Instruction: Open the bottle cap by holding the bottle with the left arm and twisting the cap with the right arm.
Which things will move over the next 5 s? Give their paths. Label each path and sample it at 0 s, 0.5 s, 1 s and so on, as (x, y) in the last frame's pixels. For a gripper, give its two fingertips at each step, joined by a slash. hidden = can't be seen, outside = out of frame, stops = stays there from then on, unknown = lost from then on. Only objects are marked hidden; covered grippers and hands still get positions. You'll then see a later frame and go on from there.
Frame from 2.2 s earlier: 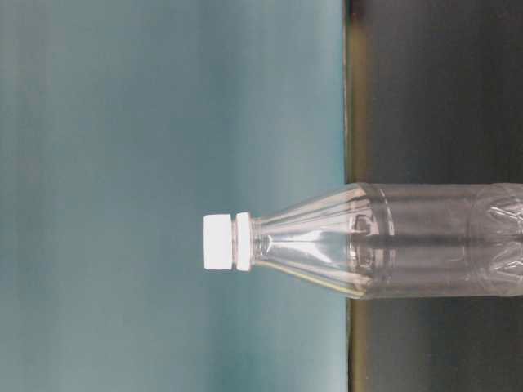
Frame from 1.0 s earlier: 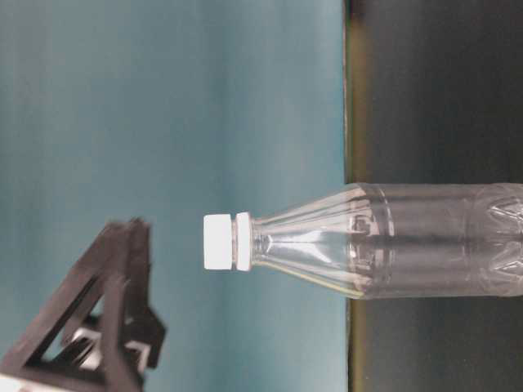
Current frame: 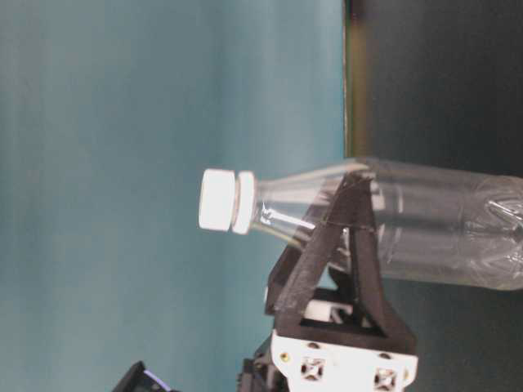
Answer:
clear plastic bottle: (391, 220) (391, 225) (391, 244) (390, 248) (390, 250) (390, 252) stops
white bottle cap: (217, 199) (217, 210) (218, 242) (217, 248) (217, 250) stops
left gripper: outside outside outside outside outside (118, 216)/(154, 139) (149, 236)/(178, 164) (202, 269)/(217, 206) (220, 274)/(230, 231) (221, 260)/(227, 244) (223, 249)/(225, 256)
right gripper: (359, 174)/(337, 179) (401, 178)/(364, 185) (486, 197)/(436, 209) (504, 201)/(453, 217) (505, 203)/(455, 218) (507, 206)/(457, 219) (508, 206)/(458, 219) (508, 205)/(458, 218) (509, 206)/(458, 219) stops

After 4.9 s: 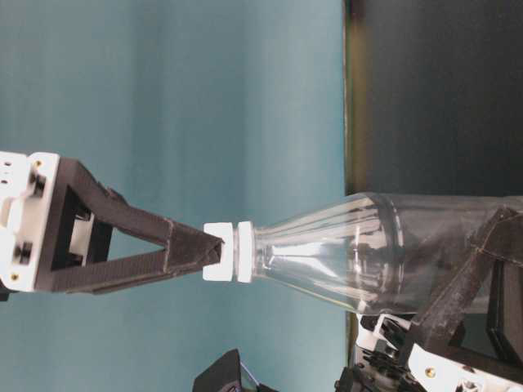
left gripper: (222, 249)/(226, 254) (224, 246)/(223, 263) (226, 242)/(221, 271) (214, 221)/(213, 250) (105, 310)/(145, 235) (181, 302)/(202, 201) (208, 304)/(222, 208) (221, 297)/(230, 215) (233, 273)/(236, 239) (233, 256)/(232, 252) (235, 237)/(229, 262)

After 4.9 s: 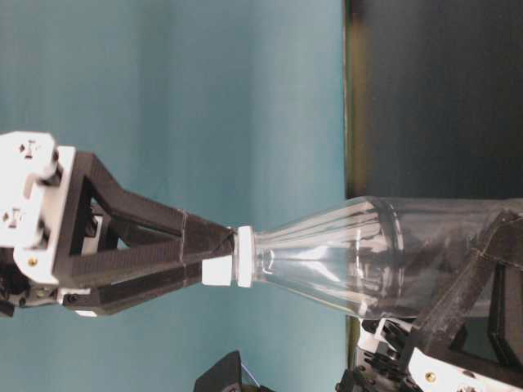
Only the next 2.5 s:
clear plastic bottle: (391, 257) (390, 252) (390, 252) (390, 252) (390, 250) (390, 247)
white bottle cap: (217, 256) (215, 247) (215, 247) (216, 247) (216, 244) (217, 239)
left gripper: (234, 241)/(230, 264) (237, 226)/(228, 259) (208, 219)/(203, 251) (179, 211)/(178, 242) (137, 133)/(148, 171) (100, 39)/(123, 85)
right gripper: (512, 212)/(460, 224) (510, 208)/(458, 221) (511, 208)/(459, 220) (512, 208)/(460, 220) (517, 205)/(465, 217) (521, 202)/(472, 213)

